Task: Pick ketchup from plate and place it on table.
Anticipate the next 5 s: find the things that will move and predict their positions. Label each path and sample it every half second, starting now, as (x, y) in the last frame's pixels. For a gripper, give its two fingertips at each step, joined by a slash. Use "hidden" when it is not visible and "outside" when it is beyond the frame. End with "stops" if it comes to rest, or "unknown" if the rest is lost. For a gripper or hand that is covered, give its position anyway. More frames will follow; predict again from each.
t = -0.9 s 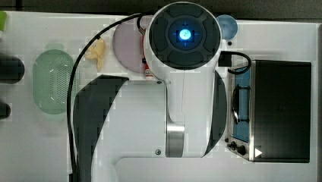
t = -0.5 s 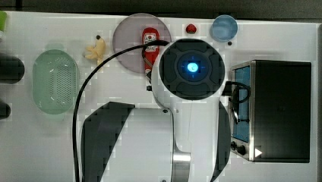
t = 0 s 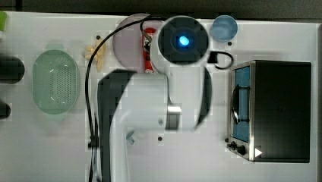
red ketchup bottle: (150, 52) hidden hidden hidden hidden (149, 44) hidden hidden (163, 63) hidden hidden
gripper: (178, 77)/(156, 56) (167, 64)/(146, 53) (164, 58)/(143, 53) (167, 58)/(147, 55) (164, 49)/(144, 47) (159, 48)/(145, 47) (162, 51)/(147, 49) (172, 51)/(154, 49) (178, 70)/(158, 67) (180, 106)/(164, 102) (183, 111)/(165, 104)

